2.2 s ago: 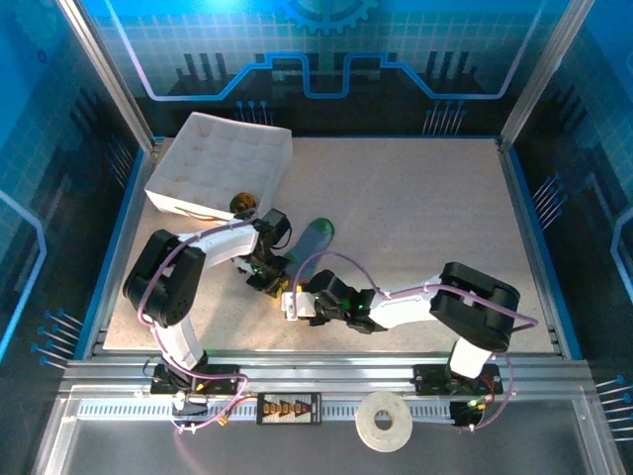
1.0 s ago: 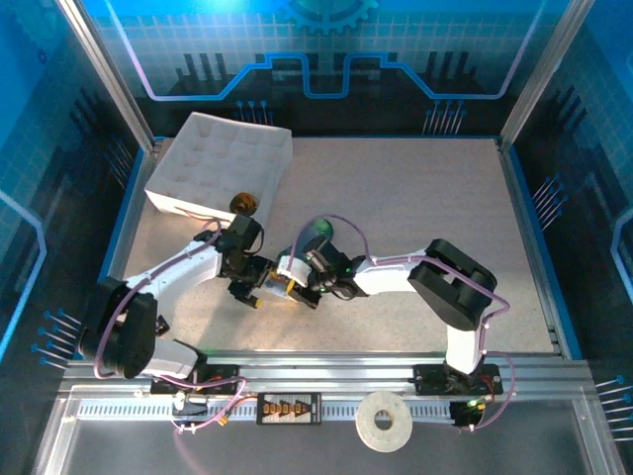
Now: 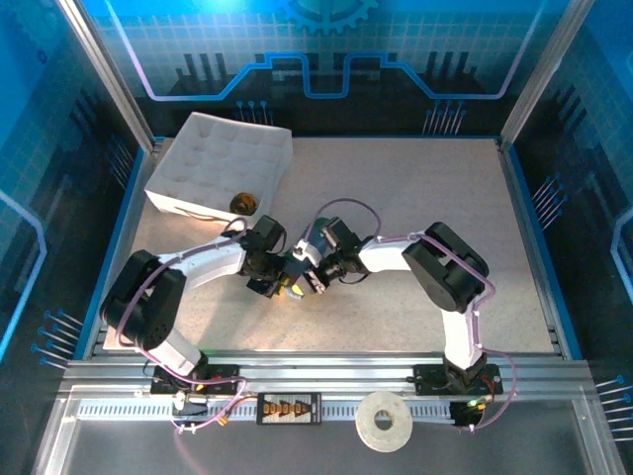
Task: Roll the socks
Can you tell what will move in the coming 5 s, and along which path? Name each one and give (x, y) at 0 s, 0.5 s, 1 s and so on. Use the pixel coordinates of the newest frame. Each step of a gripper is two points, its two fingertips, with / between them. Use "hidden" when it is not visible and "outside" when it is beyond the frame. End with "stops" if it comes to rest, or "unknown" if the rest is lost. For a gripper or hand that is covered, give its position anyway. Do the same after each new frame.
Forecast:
robot's left gripper: (282, 285)/(283, 284) (280, 294)/(282, 292) (281, 294)/(282, 293) (267, 296)/(279, 277) (266, 292)/(274, 276) (279, 284)/(282, 278) (284, 283)/(285, 281) (284, 282)/(285, 281) (281, 282)/(285, 277) (265, 282)/(280, 261) (273, 279)/(283, 265)
robot's right gripper: (295, 289)/(297, 288) (296, 308)/(300, 292) (292, 299)/(293, 291) (293, 296)/(293, 294) (290, 290)/(291, 288) (291, 289)/(292, 288) (306, 301)/(312, 286) (293, 295)/(295, 283) (294, 284)/(294, 283) (293, 282)/(293, 282) (297, 279)/(297, 279)

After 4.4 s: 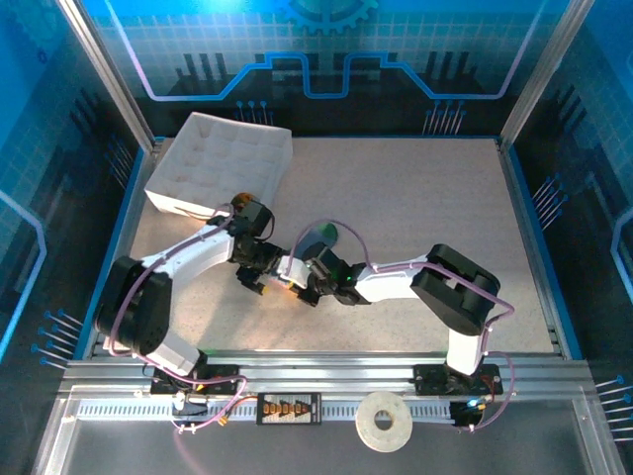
robot's left gripper: (265, 284)/(280, 262) (270, 282)/(280, 267) (283, 274)/(287, 269) (284, 280)/(285, 279) (284, 281)/(285, 280) (276, 284)/(284, 276) (259, 289)/(274, 268) (277, 283)/(290, 265) (286, 279)/(287, 278) (280, 292)/(281, 291) (280, 292)/(281, 291)
robot's right gripper: (293, 283)/(293, 283) (295, 279)/(296, 279) (300, 278)/(300, 278) (307, 294)/(313, 281) (298, 298)/(301, 283) (296, 286)/(297, 286) (296, 284)/(296, 283) (299, 281)/(299, 281) (302, 286)/(305, 282) (295, 310)/(299, 291) (289, 303)/(292, 289)

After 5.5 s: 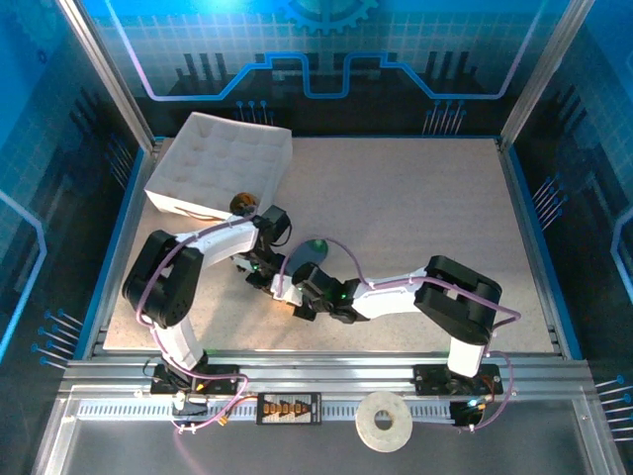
robot's left gripper: (277, 291)/(281, 288) (264, 290)/(281, 267) (270, 282)/(282, 266) (274, 282)/(284, 269) (281, 281)/(289, 272) (285, 285)/(287, 283) (283, 290)/(285, 289) (283, 290)/(285, 289) (275, 294)/(288, 280) (267, 287)/(282, 267) (281, 286)/(292, 273)
robot's right gripper: (290, 294)/(290, 294) (295, 289)/(295, 288) (297, 284)/(297, 284) (298, 284)/(298, 284) (299, 283)/(299, 283) (306, 294)/(312, 283) (295, 301)/(302, 282) (294, 296)/(297, 289) (297, 290)/(298, 289) (304, 284)/(305, 283) (306, 281)/(307, 281)

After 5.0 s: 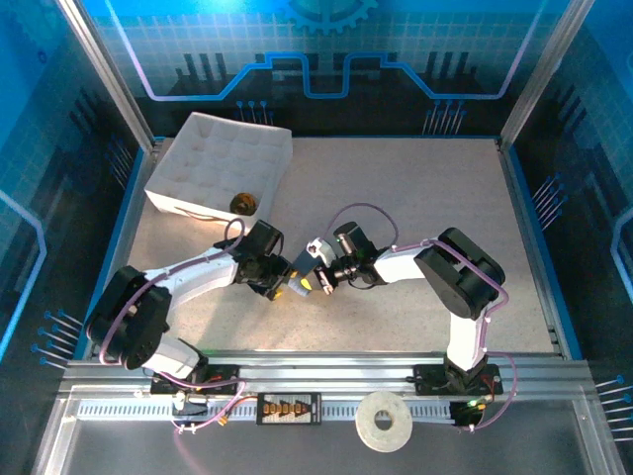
blue sock with green toe: (309, 266) (309, 267) (309, 268) (309, 268) (308, 266) (308, 262) (312, 260) (312, 267) (305, 280) stops
robot's left gripper: (281, 286)/(292, 273) (288, 281)/(297, 272) (289, 282)/(296, 276) (290, 282)/(298, 275) (282, 288)/(298, 267) (273, 276)/(287, 252) (291, 280)/(305, 263) (300, 268)/(302, 265) (290, 293)/(292, 290) stops
robot's right gripper: (306, 281)/(307, 281) (307, 280)/(308, 279) (306, 295)/(313, 277) (300, 290)/(304, 279) (303, 282)/(303, 282) (309, 277)/(309, 277) (310, 271)/(310, 271) (311, 272)/(311, 271) (308, 305)/(312, 293) (301, 305)/(305, 288) (299, 291)/(299, 290)

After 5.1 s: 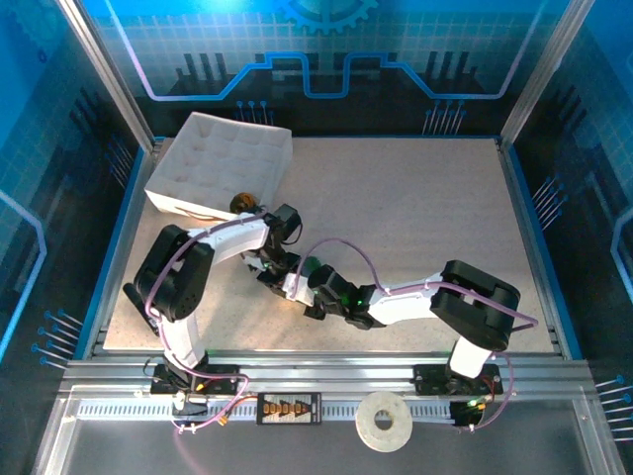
blue sock with green toe: (301, 278) (302, 276) (307, 274) (312, 272) (312, 272) (310, 272) (310, 269) (309, 267) (310, 267) (310, 270) (303, 284)
robot's left gripper: (287, 292)/(293, 285) (272, 277)/(290, 254) (286, 280)/(299, 266) (296, 279)/(305, 270) (297, 278)/(306, 270) (298, 278)/(308, 270) (283, 278)/(300, 257) (285, 273)/(299, 253) (297, 272)/(310, 257) (299, 270)/(301, 268) (292, 288)/(294, 286)
robot's right gripper: (300, 291)/(300, 291) (308, 285)/(308, 285) (311, 278)/(311, 278) (317, 280)/(322, 275) (312, 292)/(321, 277) (310, 283)/(314, 275) (310, 277)/(310, 277) (312, 274)/(312, 273) (315, 271)/(316, 271) (312, 275)/(312, 275) (313, 314)/(320, 298)

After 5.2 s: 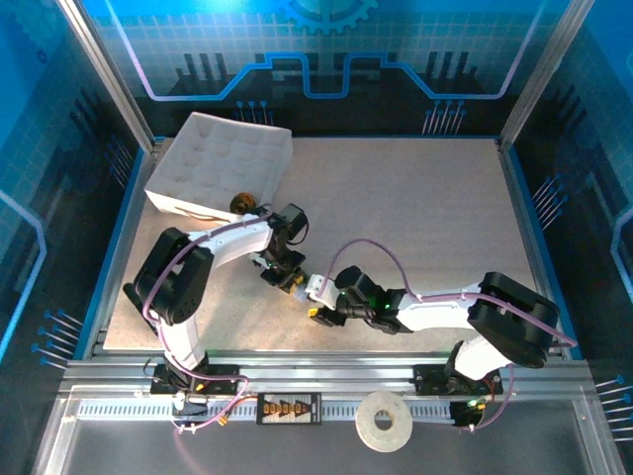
blue sock with green toe: (301, 290) (298, 286) (296, 284) (295, 284) (296, 285) (296, 284) (251, 228) (217, 186) (222, 197) (223, 206) (219, 214)
brown rolled sock: (243, 205) (243, 205) (243, 205) (243, 205) (243, 205) (243, 205) (243, 205) (243, 205) (243, 205) (242, 208) (238, 217)
robot's left gripper: (292, 287)/(295, 285) (292, 287)/(295, 285) (277, 289)/(298, 266) (280, 290)/(304, 267) (289, 291)/(303, 278) (287, 281)/(290, 278) (233, 229)/(237, 224) (202, 180)/(207, 177) (208, 188)/(213, 185) (210, 199)/(215, 196) (204, 207)/(226, 194)
robot's right gripper: (310, 307)/(318, 290) (302, 296)/(308, 284) (306, 289)/(306, 289) (306, 290)/(306, 289) (306, 290)/(306, 289) (309, 293)/(317, 279) (317, 243)/(329, 231) (318, 226)/(328, 218) (321, 231)/(331, 223) (322, 233)/(332, 226) (320, 236)/(330, 228)

